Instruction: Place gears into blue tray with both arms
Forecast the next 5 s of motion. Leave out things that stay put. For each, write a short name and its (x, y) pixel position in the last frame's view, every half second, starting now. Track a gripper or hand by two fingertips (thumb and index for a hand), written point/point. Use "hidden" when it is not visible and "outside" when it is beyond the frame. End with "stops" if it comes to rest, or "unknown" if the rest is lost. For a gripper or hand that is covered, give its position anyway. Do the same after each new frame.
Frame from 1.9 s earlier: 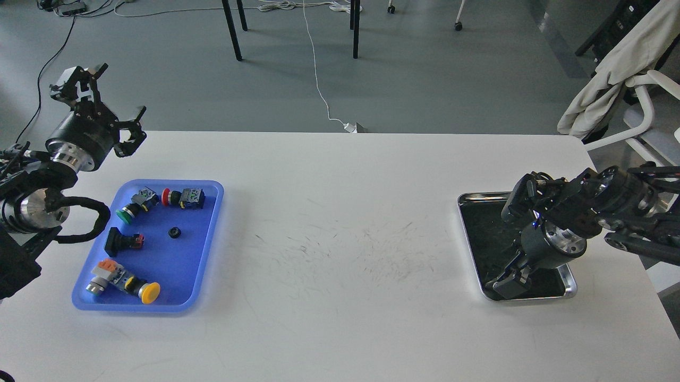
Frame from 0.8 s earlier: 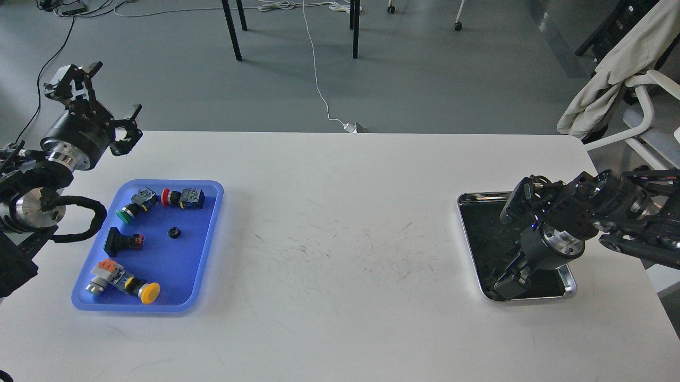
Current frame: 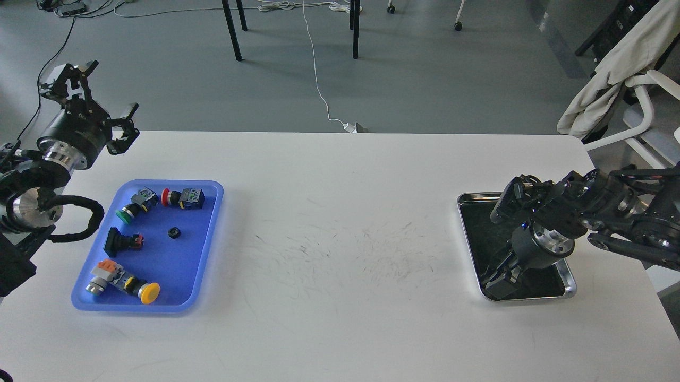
left robot hand: (136, 105)/(97, 63) (133, 106)/(94, 64) (132, 106)/(92, 65) (130, 107)/(90, 66) (128, 108)/(87, 67) (124, 109)/(83, 68) (123, 109)/(82, 68) (120, 111)/(78, 70) stops
robot's left gripper: (91, 66)/(130, 104) (88, 67)/(128, 105) (88, 68)/(127, 106) (84, 70)/(124, 107) (83, 70)/(123, 107) (77, 72)/(118, 109) (76, 72)/(117, 109) (72, 74)/(113, 111) stops

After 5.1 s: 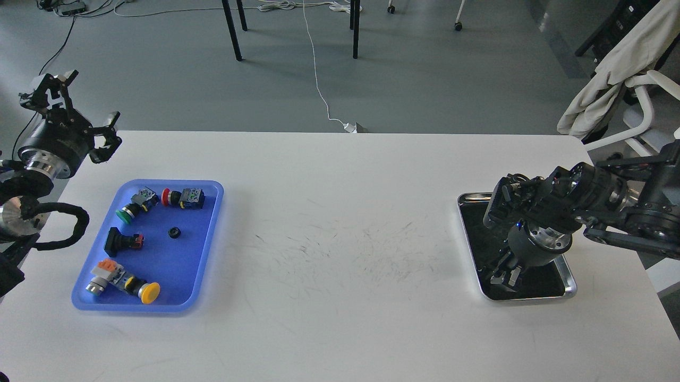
left robot hand: (118, 114)/(76, 72) (117, 115)/(75, 73) (115, 116)/(74, 75) (113, 117)/(72, 76) (112, 117)/(71, 77) (110, 118)/(69, 77) (79, 109)/(32, 65) (35, 100)/(3, 62) outside outside outside
right robot hand: (486, 264)/(481, 273) (488, 265)/(483, 275) (488, 266)/(484, 276) (489, 265)/(485, 275) (488, 257)/(484, 268) (484, 234)/(480, 245) (450, 202)/(445, 213) (376, 183)/(371, 195) (315, 210)/(309, 221) (302, 235)/(296, 246) (325, 234)/(318, 245)
robot's left gripper: (71, 76)/(112, 113) (70, 77)/(111, 113) (67, 79)/(108, 115) (67, 79)/(108, 116) (65, 80)/(106, 117) (65, 81)/(106, 118) (24, 69)/(69, 108) outside/(26, 99) outside outside outside
robot's right gripper: (491, 283)/(496, 267) (494, 283)/(499, 268) (492, 282)/(496, 270) (492, 281)/(494, 273) (492, 276)/(493, 275) (488, 251)/(488, 250) (457, 196)/(457, 195) (382, 192)/(383, 191) (308, 224)/(308, 223) (302, 246)/(302, 245) (327, 244)/(327, 244)

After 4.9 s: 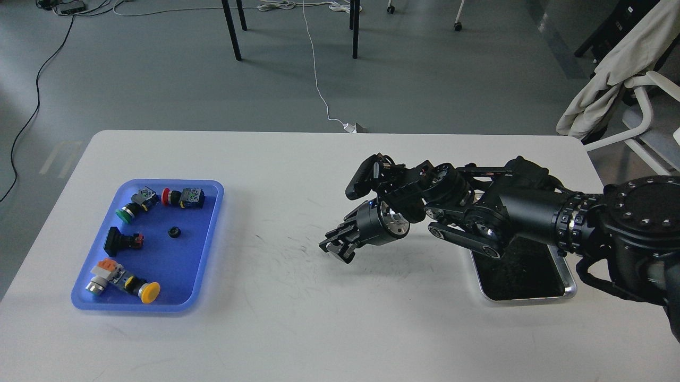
left robot hand: outside outside outside outside outside outside outside outside outside (31, 94)/(18, 55) (64, 94)/(50, 48)
right robot hand: (326, 236)/(320, 246) (311, 221)/(304, 231) (310, 244)/(303, 253) (314, 257)/(308, 268) (318, 252)/(312, 262) (312, 238)/(306, 248) (313, 232)/(303, 248) (311, 154)/(285, 164) (360, 88)/(339, 66) (436, 84)/(423, 51) (491, 97)/(486, 60)
robot's left gripper: outside outside outside outside outside outside outside outside outside (14, 47)/(35, 92) (18, 14)/(44, 63)
robot's right gripper: (326, 245)/(327, 245) (311, 232)/(311, 231) (306, 251)/(306, 251) (321, 278)/(321, 278) (320, 268)/(322, 263) (308, 255)/(316, 242) (304, 253)/(317, 234) (285, 169)/(311, 158) (338, 65)/(359, 86) (458, 42)/(463, 78) (506, 63)/(507, 99)

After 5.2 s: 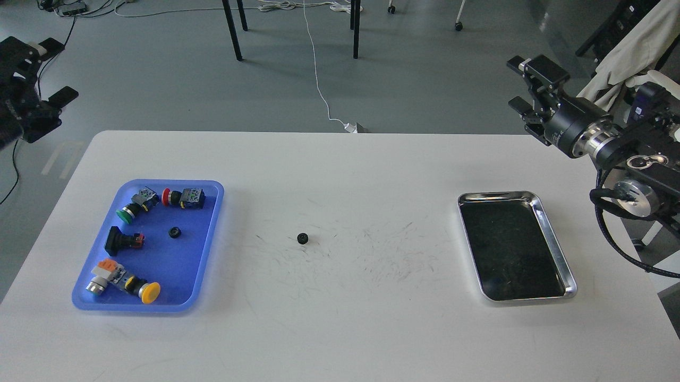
left robot hand: (76, 93)/(62, 46) (150, 139)/(164, 124) (197, 164)/(220, 174) (252, 191)/(276, 224) (288, 197)/(308, 237) (302, 209)/(318, 244) (304, 219)/(317, 249) (305, 224)/(315, 250) (305, 225)/(313, 244) (306, 227)/(311, 240) (302, 223)/(307, 236)
right robot hand: (511, 102)/(509, 63) (530, 106)/(542, 65) (546, 107)/(576, 63) (546, 109)/(582, 67) (549, 108)/(585, 65) (551, 109)/(588, 67) (550, 112)/(588, 71) (550, 113)/(589, 73) (551, 117)/(589, 76) (551, 121)/(588, 80) (551, 125)/(583, 82)
robot's left gripper: (60, 49)/(73, 92) (174, 117)/(154, 131) (229, 165)/(203, 159) (280, 226)/(257, 197) (305, 234)/(287, 198) (320, 244)/(306, 213) (315, 249)/(302, 221) (315, 251)/(305, 228) (310, 245)/(302, 228) (311, 243)/(305, 231) (308, 245)/(306, 240)
robot's right gripper: (511, 61)/(512, 98) (541, 78)/(536, 117) (577, 61)/(556, 104) (572, 62)/(549, 104) (573, 61)/(550, 103) (576, 65)/(552, 107) (578, 66)/(552, 107) (579, 67)/(553, 108) (578, 68)/(552, 109) (578, 75)/(553, 116) (578, 78)/(554, 119)

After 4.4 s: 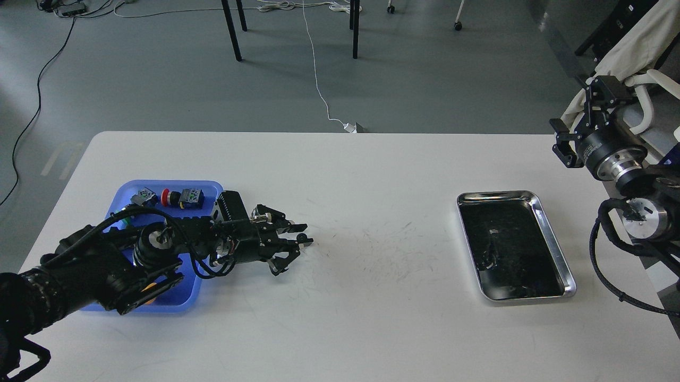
small black gear: (302, 238) (298, 233) (291, 226) (242, 228) (195, 241) (159, 255) (163, 255) stops
left robot hand: (306, 227)/(311, 241) (303, 223)/(307, 236) (296, 217)/(300, 230) (245, 219)/(250, 231) (198, 232)/(204, 244) (163, 244)/(168, 256) (167, 245)/(173, 256) (166, 241)/(173, 252) (160, 229)/(171, 243) (126, 152)/(151, 165) (102, 97)/(126, 73)
right robot hand: (551, 121)/(589, 80) (551, 124)/(583, 82) (551, 127)/(578, 84) (550, 129)/(576, 85) (549, 130)/(574, 87) (548, 132)/(572, 88) (548, 132)/(572, 90) (548, 133)/(572, 90) (548, 133)/(572, 90) (551, 132)/(574, 89) (565, 123)/(590, 77)
robot's left gripper: (311, 243)/(305, 230) (309, 245)/(306, 239) (298, 228)/(296, 223) (193, 204)/(191, 199) (166, 241)/(163, 237) (166, 256)/(164, 250) (174, 259)/(169, 250) (174, 259)/(167, 248) (175, 258)/(164, 242) (148, 153)/(121, 142) (118, 64)/(96, 84)
robot's right gripper: (578, 75)/(553, 116) (578, 77)/(554, 117) (577, 82)/(553, 122) (576, 83)/(552, 123) (573, 85)/(550, 125) (573, 87)/(550, 127) (572, 87)/(550, 127) (572, 89)/(550, 128) (573, 89)/(550, 129) (575, 88)/(553, 128) (594, 76)/(569, 118)

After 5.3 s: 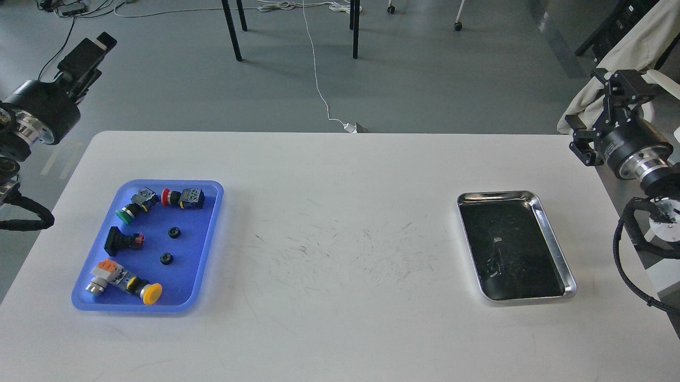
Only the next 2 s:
left robot hand: (99, 73)/(113, 40) (105, 42)/(77, 6) (145, 66)/(115, 22) (180, 91)/(151, 41) (181, 97)/(152, 49)
right robot hand: (567, 118)/(595, 72) (566, 118)/(606, 71) (558, 105)/(607, 64) (547, 97)/(603, 62) (526, 108)/(583, 82)
robot's left gripper: (105, 37)/(94, 68) outside/(99, 42) (108, 12)/(144, 61) (145, 41)/(175, 85) unknown
robot's right gripper: (596, 70)/(570, 113) (608, 67)/(571, 110) (623, 46)/(569, 85) (606, 60)/(554, 93) unknown

